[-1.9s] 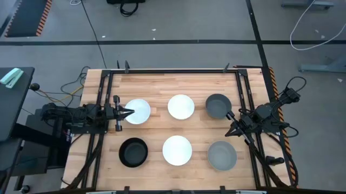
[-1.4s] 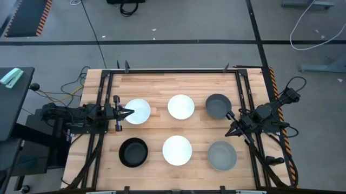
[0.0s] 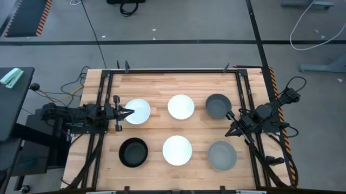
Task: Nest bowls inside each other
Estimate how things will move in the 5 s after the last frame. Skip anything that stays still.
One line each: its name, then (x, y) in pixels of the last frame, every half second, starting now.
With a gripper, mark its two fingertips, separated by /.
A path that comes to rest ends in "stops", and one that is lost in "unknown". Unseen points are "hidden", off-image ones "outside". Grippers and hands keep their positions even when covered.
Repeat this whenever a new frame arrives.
robot's left gripper: (135, 111)/(135, 112) (135, 111)/(135, 112) (134, 111)/(134, 112) (133, 109)/(134, 111) (133, 110)/(133, 110) (134, 110)/(134, 111) (131, 101)/(131, 102) (123, 95)/(124, 96) (127, 95)/(128, 97) (131, 96)/(132, 98) (132, 97)/(134, 99)
robot's right gripper: (225, 136)/(225, 136) (225, 136)/(225, 136) (225, 136)/(225, 136) (225, 123)/(225, 122) (230, 98)/(230, 98) (239, 90)/(239, 89) (236, 99)/(237, 98) (239, 101)/(240, 100) (240, 99)/(241, 98) (227, 96)/(228, 95) (225, 96)/(226, 95)

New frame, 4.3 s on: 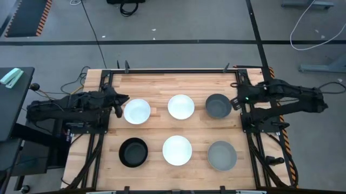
dark gray bowl: (218, 106) (218, 106) (218, 106) (218, 106) (218, 106) (218, 106) (218, 106) (218, 106) (218, 106) (216, 105) (210, 101)
robot's right gripper: (235, 98)/(237, 97) (226, 95)/(227, 94) (223, 96)/(224, 95) (223, 98)/(224, 97) (222, 97)/(222, 96) (221, 98)/(223, 95) (220, 98)/(225, 94) (220, 98)/(225, 94) (221, 100)/(225, 98) (222, 100)/(222, 100) (218, 95)/(219, 95)

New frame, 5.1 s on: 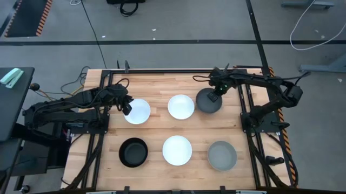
dark gray bowl: (209, 101) (198, 99) (185, 102) (181, 105) (179, 107) stops
robot's right gripper: (216, 94)/(216, 94) (204, 90)/(204, 90) (192, 95)/(192, 95) (184, 97)/(184, 97) (185, 99)/(185, 99) (184, 99)/(185, 97) (183, 97)/(185, 95) (188, 101)/(189, 99) (190, 98)/(191, 96) stops

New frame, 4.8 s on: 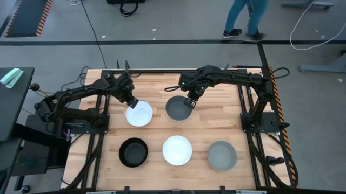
pale blue bowl: (139, 114) (139, 114) (138, 113) (139, 112) (141, 109) (152, 105) (163, 102) (173, 99) (176, 102) (179, 105) (179, 107)
robot's left gripper: (132, 101)/(135, 103) (130, 105)/(134, 107) (132, 107)/(134, 108) (133, 107)/(133, 107) (135, 104)/(135, 104) (147, 96)/(147, 96) (158, 89)/(158, 89) (168, 92)/(168, 93) (174, 96)/(174, 96) (173, 99)/(173, 99) (172, 101)/(172, 102)
robot's right gripper: (192, 98)/(193, 96) (193, 100)/(194, 97) (193, 100)/(194, 98) (193, 100)/(194, 98) (192, 108)/(193, 105) (196, 106)/(197, 103) (210, 109)/(211, 107) (215, 115)/(216, 114) stops

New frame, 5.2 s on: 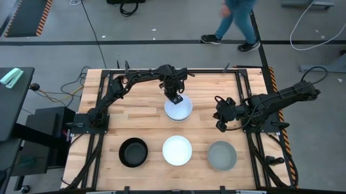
robot's left gripper: (172, 101)/(172, 101) (172, 101)/(174, 102) (172, 101)/(174, 103) (172, 96)/(175, 99) (173, 97)/(175, 99) (173, 97)/(174, 98) (171, 97)/(171, 98) (172, 94)/(173, 94) (174, 100)/(175, 100) (172, 100)/(173, 100) (169, 101)/(170, 101)

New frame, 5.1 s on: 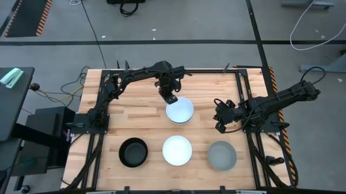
black bowl: (134, 153) (134, 153) (134, 153) (134, 153) (134, 153) (134, 153) (134, 153) (134, 153) (134, 152) (134, 151) (139, 146)
robot's left gripper: (166, 102)/(167, 103) (162, 106)/(162, 107) (157, 113)/(157, 115) (152, 125)/(153, 127) (140, 129)/(140, 130) (133, 129)/(133, 129) (132, 132)/(132, 133) (131, 135)/(132, 137) (129, 136)/(132, 139) (130, 137)/(132, 140) (134, 135)/(134, 136)

